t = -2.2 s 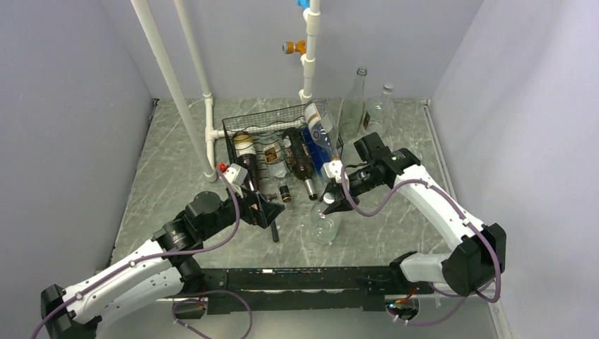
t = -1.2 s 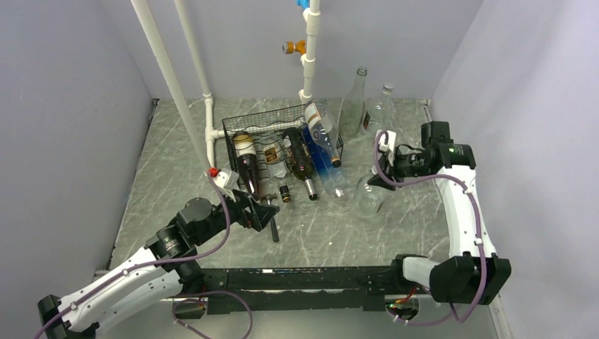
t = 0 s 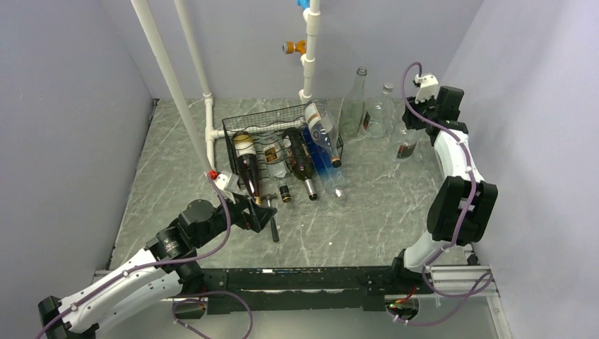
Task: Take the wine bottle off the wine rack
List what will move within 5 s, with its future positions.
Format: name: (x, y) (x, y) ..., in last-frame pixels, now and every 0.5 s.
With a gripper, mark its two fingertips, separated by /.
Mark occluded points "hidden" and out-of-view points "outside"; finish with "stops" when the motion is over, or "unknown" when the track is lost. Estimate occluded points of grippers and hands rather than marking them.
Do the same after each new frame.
clear bottle with silver cap: (404, 140) (410, 124) (409, 121) stops
robot's left gripper: (255, 199)/(276, 209) (256, 199)/(277, 208) (258, 195)/(280, 204) (258, 192)/(280, 202) (262, 190)/(283, 204) (268, 185)/(288, 200) (265, 191)/(285, 204) (263, 192)/(282, 205) (264, 193)/(283, 206) (272, 190)/(291, 200) (279, 182)/(300, 191)
robot's right gripper: (404, 117)/(413, 114) (413, 100)/(422, 100) (411, 97)/(422, 97) (410, 94)/(438, 93) (397, 140)/(426, 131) (383, 159)/(407, 144) (378, 165)/(400, 148) (379, 168)/(400, 150) (376, 175)/(397, 156) (372, 178)/(389, 159) (359, 172)/(373, 155)

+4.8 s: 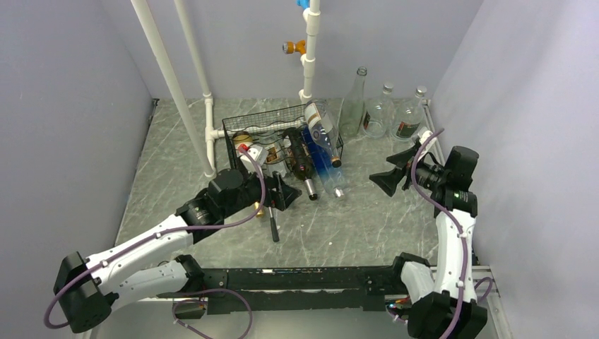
robot's left gripper: (280, 182)/(300, 191) (271, 186)/(292, 193) (265, 187)/(287, 193) stops
robot's right gripper: (370, 175)/(386, 158) (341, 158)/(357, 142) (323, 152)/(345, 145) (320, 146)/(339, 145) (318, 147)/(334, 148) (319, 147)/(330, 148) (322, 148)/(331, 151) (325, 148)/(333, 152) (327, 151)/(333, 155) (331, 153)/(336, 158) (333, 153)/(337, 159)

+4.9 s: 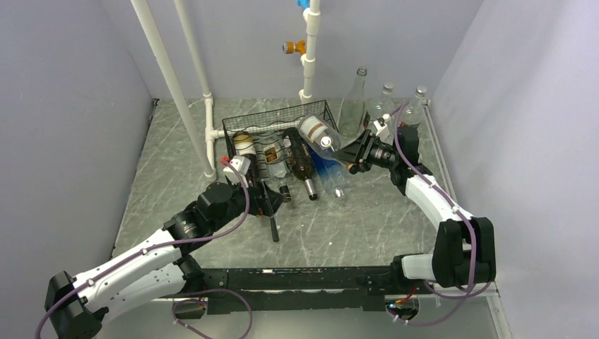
clear bottle with dark stopper: (323, 140) (321, 146) (314, 157) (305, 175) (302, 194) (305, 207) (309, 218) (313, 224) stops
robot's left gripper: (263, 191)/(285, 195) (266, 185)/(288, 196) (273, 167)/(289, 195) (289, 165)/(297, 199) (305, 175)/(306, 208) (313, 194)/(314, 226) (319, 204)/(321, 236) (326, 202)/(333, 232) (322, 201)/(333, 226) (321, 199)/(334, 224) (316, 200)/(330, 224)
robot's right gripper: (333, 153)/(337, 158) (333, 158)/(337, 163) (329, 171)/(332, 175) (322, 189)/(326, 191) (321, 207)/(326, 206) (325, 217)/(331, 213) (330, 220)/(336, 215) (331, 217)/(337, 211) (329, 216)/(334, 209) (329, 216)/(333, 207) (329, 217)/(330, 202)

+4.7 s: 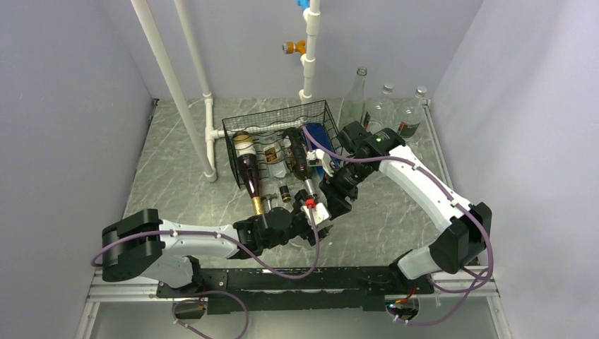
clear bottle with dark stopper: (309, 225) (308, 225) (308, 225) (307, 226) (309, 226) (319, 225) (341, 222) (361, 215) (378, 201) (377, 176) (373, 152)
robot's left gripper: (318, 200)/(331, 224) (315, 201)/(329, 225) (314, 202)/(328, 226) (313, 202)/(327, 226) (313, 203)/(327, 227) (313, 204)/(327, 231) (303, 199)/(318, 226) (287, 198)/(304, 225) (278, 200)/(296, 225) (273, 200)/(292, 225) (272, 199)/(291, 223)
robot's right gripper: (328, 219)/(331, 206) (328, 214)/(325, 195) (331, 221)/(319, 197) (324, 218)/(316, 201) (322, 210)/(318, 202) (333, 210)/(330, 201) (346, 209)/(344, 200) (362, 202)/(361, 193) (379, 183)/(381, 175) (384, 152)/(388, 146) (374, 129)/(379, 124)

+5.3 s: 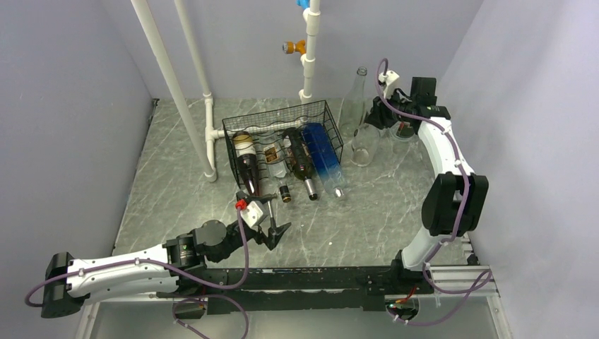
robot's left gripper: (270, 198)/(290, 222) (269, 198)/(289, 222) (268, 200)/(288, 223) (263, 200)/(284, 222) (267, 202)/(289, 221) (263, 201)/(288, 215) (268, 192)/(293, 206) (267, 188)/(292, 199) (254, 196)/(280, 198) (247, 198)/(273, 199) (243, 202)/(269, 202)
robot's right gripper: (367, 119)/(372, 115) (365, 113)/(375, 106) (372, 111)/(392, 97) (379, 136)/(403, 117) (372, 166)/(393, 148) (370, 170)/(389, 152) stops

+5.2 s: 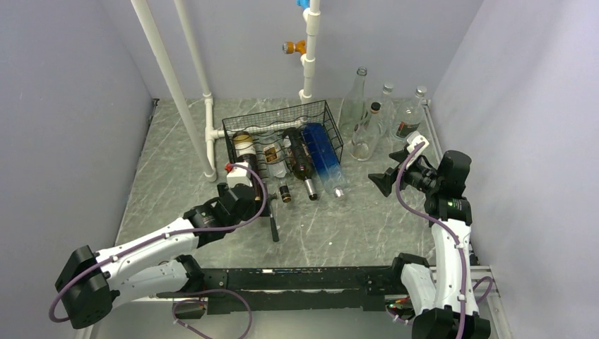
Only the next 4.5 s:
dark wine bottle with gold foil: (248, 167) (248, 167) (248, 167) (248, 167) (248, 167) (248, 167) (248, 166) (247, 166) (248, 174) (249, 181)
robot's left gripper: (242, 201)/(268, 200) (240, 199)/(266, 198) (241, 202)/(266, 201) (242, 199)/(265, 197) (243, 197)/(262, 196) (245, 196)/(261, 195) (247, 196)/(260, 195) (247, 196)/(257, 195) (245, 200)/(255, 199) (246, 210)/(256, 209)

